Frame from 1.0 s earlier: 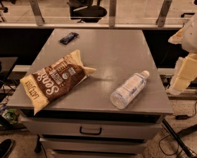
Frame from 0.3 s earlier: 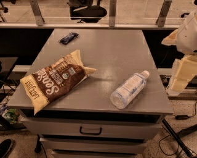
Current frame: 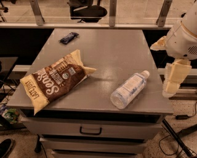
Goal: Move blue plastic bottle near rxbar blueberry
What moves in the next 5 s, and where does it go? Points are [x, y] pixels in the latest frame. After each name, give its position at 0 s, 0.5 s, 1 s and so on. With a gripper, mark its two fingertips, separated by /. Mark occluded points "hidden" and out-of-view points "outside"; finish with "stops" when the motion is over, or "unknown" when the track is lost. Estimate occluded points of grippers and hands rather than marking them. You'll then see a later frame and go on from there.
clear plastic bottle with blue label: [130, 90] [130, 90] [130, 90] [130, 88] [131, 84] [122, 69] [114, 56] [105, 48] [99, 43] [93, 40] [90, 39]
robot gripper: [151, 48]/[167, 96] [135, 57]/[157, 100] [124, 64]/[150, 103] [124, 73]/[141, 98] [126, 76]/[137, 89] [119, 62]/[128, 73] [111, 50]/[118, 60] [103, 43]/[107, 52] [98, 39]/[100, 48] [92, 37]/[93, 45] [89, 36]/[90, 44]

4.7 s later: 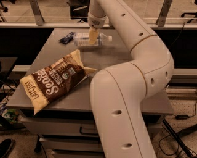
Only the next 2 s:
clear plastic bottle with blue label: [91, 39] [89, 39] [88, 39] stops
robot gripper: [91, 36]/[91, 44] [88, 36]/[89, 44] [87, 35]/[87, 46] [87, 34]/[86, 50] [88, 33]/[86, 53]

